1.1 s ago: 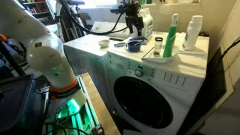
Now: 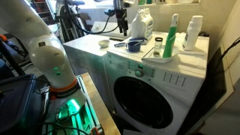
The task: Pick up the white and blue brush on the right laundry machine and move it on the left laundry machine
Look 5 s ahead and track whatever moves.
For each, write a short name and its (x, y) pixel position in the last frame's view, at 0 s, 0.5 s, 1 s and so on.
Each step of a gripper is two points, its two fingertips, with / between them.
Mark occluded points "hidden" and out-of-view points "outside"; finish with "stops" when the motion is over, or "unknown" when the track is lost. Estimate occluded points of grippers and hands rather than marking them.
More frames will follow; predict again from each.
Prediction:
white and blue brush: (130, 42) (130, 42) (130, 42) (130, 42) (130, 42) (130, 42) (130, 42) (118, 36) (106, 27) (99, 22) (102, 25)
gripper: (126, 36)/(122, 33) (120, 34)/(117, 31) (122, 34)/(119, 31) (125, 39)/(122, 36) (128, 44)/(125, 42) (129, 44)/(128, 43) (129, 44)/(129, 43) (118, 39)/(118, 38) (106, 28)/(106, 28) (98, 24)/(97, 23) (102, 27)/(101, 27)

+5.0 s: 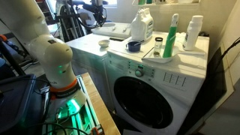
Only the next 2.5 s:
white and blue brush: (102, 25) (105, 31) (109, 37) (111, 42) (108, 44) (107, 46)
gripper: (102, 27)/(101, 27) (110, 37)/(109, 36) (111, 39)/(110, 39) (111, 44)/(110, 44) (108, 46)/(107, 46) (106, 46)/(105, 46)

